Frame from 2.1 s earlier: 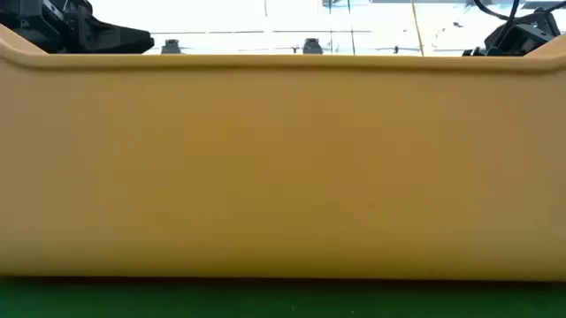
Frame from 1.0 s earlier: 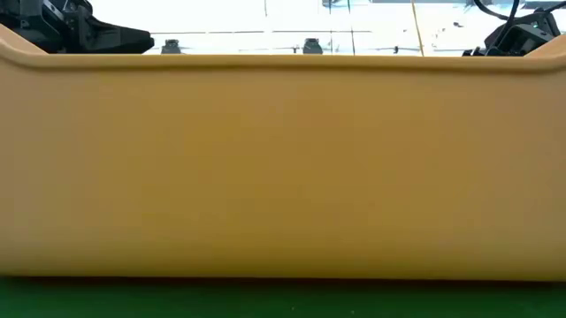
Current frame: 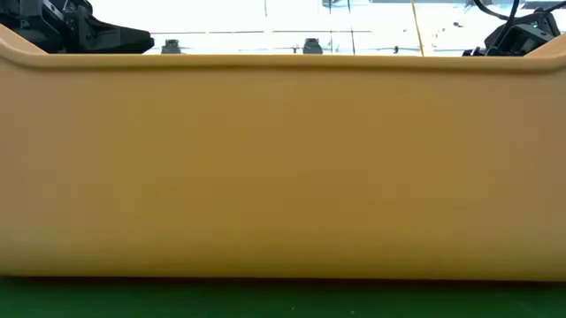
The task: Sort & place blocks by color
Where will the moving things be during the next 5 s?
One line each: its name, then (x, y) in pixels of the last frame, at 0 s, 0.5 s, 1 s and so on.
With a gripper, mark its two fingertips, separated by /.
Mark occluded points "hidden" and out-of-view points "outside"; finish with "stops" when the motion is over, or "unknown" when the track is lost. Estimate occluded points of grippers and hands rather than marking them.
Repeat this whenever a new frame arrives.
right gripper: (447, 102)/(451, 106) (441, 60)/(444, 63) (430, 24)/(437, 34) (400, 54)/(405, 64) (390, 87)/(401, 98) (435, 114)/(463, 123) (460, 133)/(495, 141) (460, 134)/(495, 143) (469, 150)/(482, 155) (444, 108)/(454, 113) (419, 75)/(426, 79)

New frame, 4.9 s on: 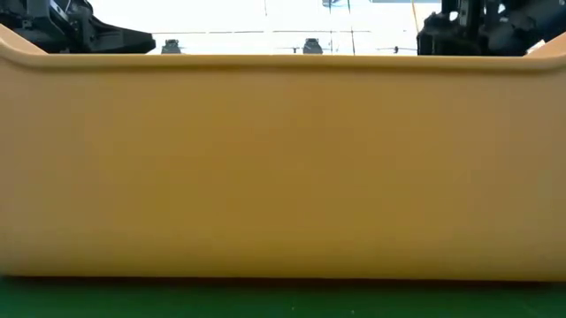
left gripper: (156, 44)/(151, 35) outside outside outside outside outside outside outside (204, 79)/(165, 102) (175, 95)/(133, 110) (127, 119)/(78, 124)
right gripper: (424, 75)/(432, 79) (398, 75)/(403, 79) (429, 110)/(435, 115) (421, 125)/(432, 134) (408, 112)/(425, 130) (388, 95)/(406, 114) (378, 78)/(395, 99) (375, 62)/(390, 84) (373, 51)/(385, 74) (371, 44)/(381, 67) (367, 36)/(374, 58)

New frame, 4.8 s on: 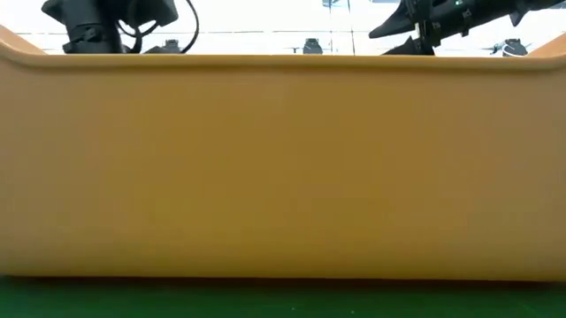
left gripper: (128, 119)/(80, 124) (126, 119)/(75, 124) (131, 122)/(80, 125) (124, 131)/(75, 133) (114, 126)/(64, 129) (104, 122)/(53, 125) (115, 155)/(66, 157) (102, 155)/(53, 157) (94, 151)/(48, 154) (88, 148)/(43, 152) (84, 146)/(40, 150)
right gripper: (369, 35)/(376, 58) (363, 36)/(371, 57) (358, 49)/(370, 70) stops

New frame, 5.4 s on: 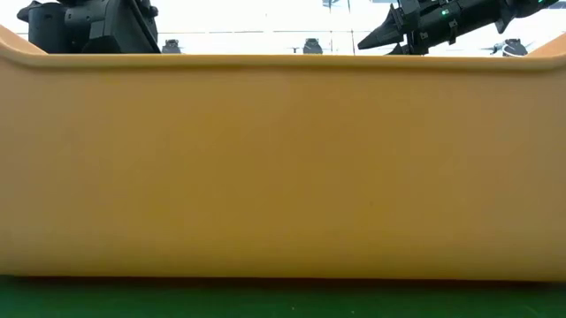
left gripper: (84, 146)/(40, 150) (118, 156)/(74, 160) (148, 168)/(105, 173) (155, 185)/(115, 190) (155, 185)/(115, 190) (185, 152)/(149, 164) (225, 106)/(195, 128) (252, 54)/(238, 64) (273, 13)/(273, 13) stops
right gripper: (357, 47)/(370, 68) (357, 46)/(371, 70) (357, 46)/(372, 72) (357, 47)/(374, 76) (358, 51)/(378, 83) (373, 70)/(396, 98) (394, 97)/(420, 119) (391, 105)/(415, 127) (389, 112)/(411, 133) (391, 121)/(407, 136) (393, 129)/(404, 138)

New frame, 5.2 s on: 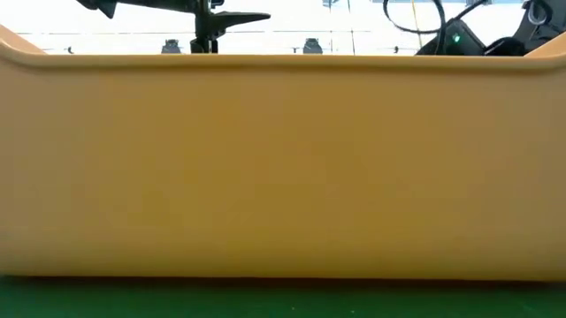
left gripper: (271, 16)/(271, 15) (272, 15)/(272, 14) (271, 15)/(272, 5) (269, 21)/(273, 1) (267, 32)/(273, 10) (238, 68)/(232, 53) (169, 133)/(135, 134) (130, 131)/(85, 129) (155, 123)/(107, 133) (158, 120)/(112, 133) (159, 126)/(120, 138)
right gripper: (394, 133)/(402, 140) (369, 88)/(375, 95) (358, 101)/(364, 107) (345, 132)/(351, 139) (329, 147)/(340, 158) (326, 125)/(343, 143) (329, 78)/(342, 99) (334, 64)/(347, 86) stops

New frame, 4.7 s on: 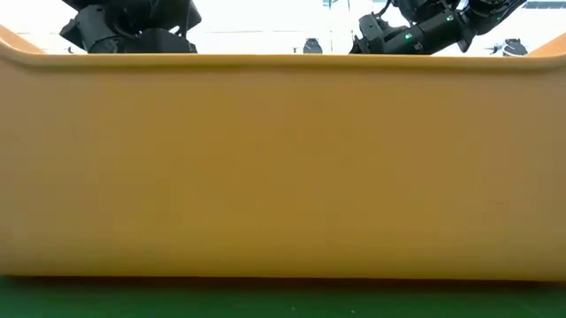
red packet: hidden hidden hidden hidden hidden hidden (241, 19) (267, 37) hidden hidden hidden
left gripper: (159, 119)/(115, 133) (159, 133)/(125, 142) (155, 137)/(128, 146) (167, 150)/(157, 154) (164, 131)/(155, 135) outside outside (284, 18)/(248, 38) (288, 27)/(235, 54) (201, 55)/(184, 60) (133, 75)/(111, 60)
right gripper: (335, 65)/(348, 87) (337, 69)/(350, 90) (338, 71)/(350, 91) (338, 71)/(350, 91) (338, 71)/(350, 91) (354, 89)/(370, 108) (371, 107)/(392, 124) (380, 113)/(402, 128) (380, 112)/(402, 127) (376, 109)/(397, 125) (370, 104)/(391, 122)

